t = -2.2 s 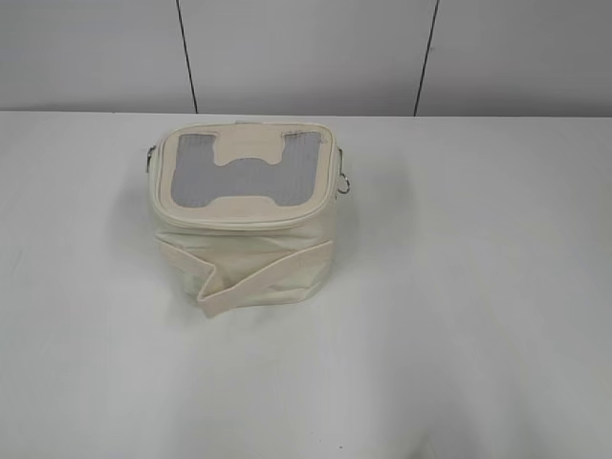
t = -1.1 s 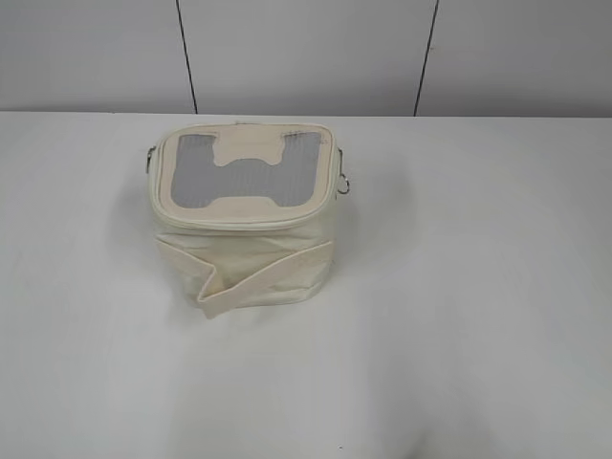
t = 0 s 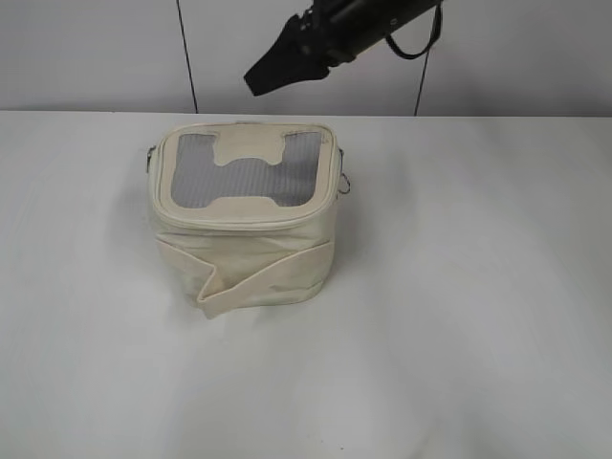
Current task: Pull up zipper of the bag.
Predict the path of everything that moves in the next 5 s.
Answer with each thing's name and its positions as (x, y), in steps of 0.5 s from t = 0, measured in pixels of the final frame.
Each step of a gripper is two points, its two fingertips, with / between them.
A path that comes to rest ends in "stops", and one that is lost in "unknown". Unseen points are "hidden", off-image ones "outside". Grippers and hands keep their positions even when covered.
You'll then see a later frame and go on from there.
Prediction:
robot's left gripper: outside outside outside outside outside (63, 118)/(73, 115) (126, 161)/(137, 179) (144, 160)/(154, 183) (153, 169)/(160, 184) (159, 177)/(159, 177) (140, 186)/(140, 186)
robot's right gripper: (254, 78)/(267, 69) (208, 122)/(222, 113) (209, 116)/(224, 107) (217, 138)/(219, 136) stops

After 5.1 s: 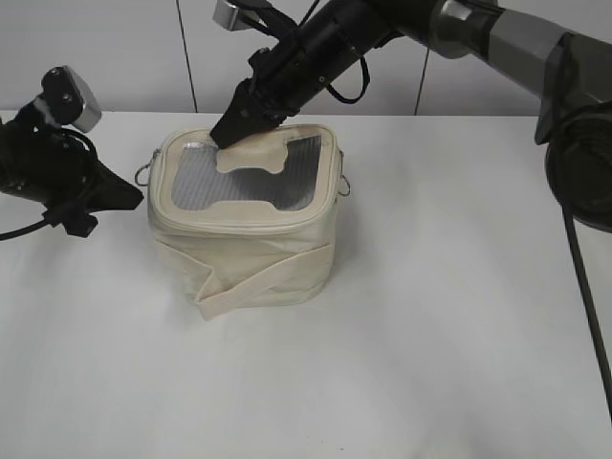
cream fabric bag with mesh lid: (244, 216) (244, 216) (244, 216) (244, 216) (238, 221) (232, 226) (230, 222) (236, 219) stops
metal zipper pull with ring: (145, 171) (145, 171) (146, 170) (147, 167) (129, 182) (110, 197) (112, 220) (176, 245) (234, 261) (230, 261) (227, 260)
metal zipper pull with ring: (343, 178) (343, 178) (343, 178) (343, 178) (337, 178) (331, 178) (333, 185) (340, 186) (348, 184) stops
robot's left gripper: (138, 194)/(138, 194) (130, 194)/(143, 212) (137, 175)/(152, 192) (147, 165)/(150, 168) (132, 183)/(132, 183) (94, 209)/(94, 209) (88, 228)/(88, 228) (179, 252)/(179, 252) (232, 277)/(233, 278) (171, 211)/(188, 227) (227, 65)/(238, 70)
robot's right gripper: (218, 137)/(219, 136) (218, 137)/(219, 136) (218, 137)/(219, 136) (218, 137)/(219, 136) (217, 136)/(218, 135) (205, 138)/(207, 137) (210, 132)/(213, 132) (230, 125)/(232, 126) (230, 129)/(234, 129) (328, 42)/(343, 47) (407, 109)/(419, 113)

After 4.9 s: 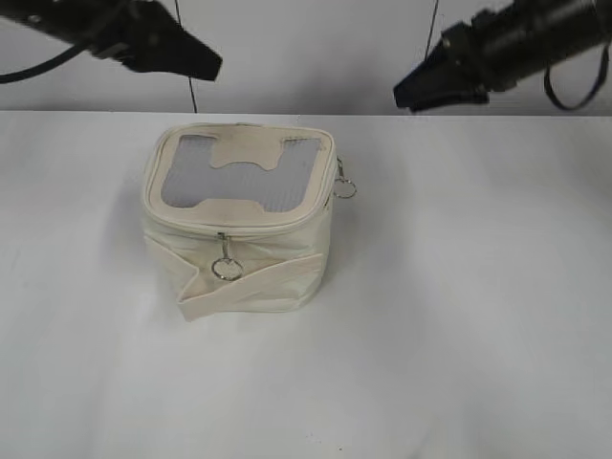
cream fabric bag with mesh lid: (238, 218) (238, 218) (238, 218) (238, 219) (238, 219) (238, 219) (238, 219) (243, 217) (247, 215) stops
metal zipper pull with ring: (227, 260) (226, 260) (228, 258) (228, 259) (229, 259) (226, 259) (227, 259) (236, 254) (246, 248) (246, 242) (240, 246)
metal zipper pull with ring: (343, 182) (343, 182) (343, 183) (342, 187) (341, 188) (341, 188) (338, 195) (315, 214) (291, 234) (267, 243) (254, 246)
robot's left gripper: (199, 62)/(212, 67) (295, 90)/(302, 98) (296, 121)/(304, 130) (298, 134)/(299, 135) (299, 134)/(299, 135) (299, 134)/(299, 135) (299, 134)/(299, 135) (299, 133)/(299, 134) (301, 126)/(302, 127) (309, 125)/(310, 125) (304, 115)/(317, 115)
robot's right gripper: (399, 91)/(410, 96) (403, 155)/(420, 154) (395, 160)/(414, 159) (376, 177)/(396, 168) (372, 185)/(389, 165) (344, 191)/(358, 170) (334, 209)/(334, 208) (356, 214)/(356, 213) (337, 257)/(337, 257) (243, 273)/(244, 272) (226, 293)/(259, 278)

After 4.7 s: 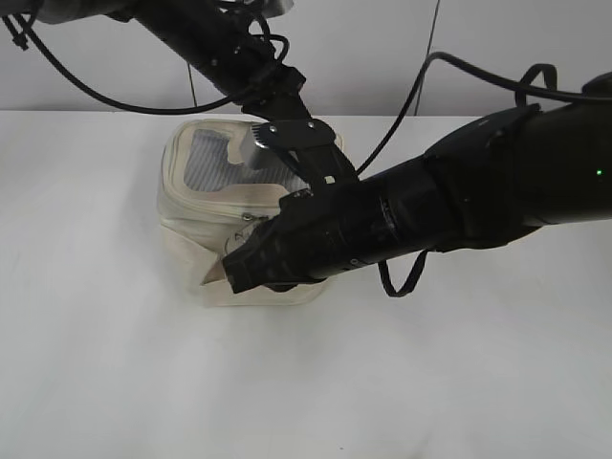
metal zipper pull with ring: (241, 239) (240, 250) (247, 251) stops
robot's left gripper: (309, 125)/(310, 125) (290, 91)/(306, 90) (216, 21)/(234, 21) outside outside stops
robot's right gripper: (231, 265)/(232, 265) (272, 299)/(306, 284) (430, 246)/(462, 243) outside outside stops

